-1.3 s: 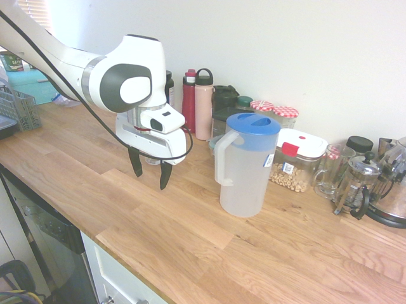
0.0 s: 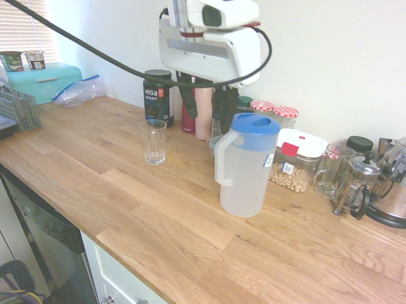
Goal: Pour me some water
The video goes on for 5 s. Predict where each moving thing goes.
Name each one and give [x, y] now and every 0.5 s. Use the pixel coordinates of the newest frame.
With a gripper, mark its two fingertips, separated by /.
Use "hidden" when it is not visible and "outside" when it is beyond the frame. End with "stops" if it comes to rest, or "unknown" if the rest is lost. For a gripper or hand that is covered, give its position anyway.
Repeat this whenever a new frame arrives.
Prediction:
translucent pitcher with blue lid: [246, 165] [246, 165] [246, 165] [247, 164] [246, 161] [245, 156] [232, 144] [196, 125] [175, 128] [174, 134] [175, 137]
gripper: [221, 126]/[193, 113] [246, 157]/[216, 143] [249, 164]/[220, 151] [242, 158]/[225, 150] [234, 153]/[227, 150] [231, 153]/[229, 152] [227, 130]/[225, 129] [185, 114]/[182, 114] [169, 112]/[166, 113] [173, 108]/[170, 109] [169, 109]/[166, 110]

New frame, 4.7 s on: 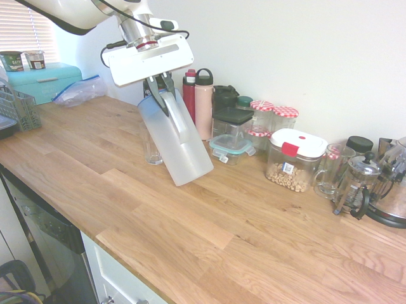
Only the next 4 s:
translucent pitcher with blue lid: [175, 136] [175, 137] [180, 135] [189, 130] [204, 134] [228, 159] [245, 156] [239, 164] [237, 166]
gripper: [172, 109]/[170, 110] [169, 106]/[166, 107] [172, 103]/[170, 104] [168, 88]/[165, 89] [203, 110]/[200, 110] [225, 144]/[222, 144] [234, 152]/[232, 151] [227, 157]/[224, 156] [224, 161]/[220, 159]

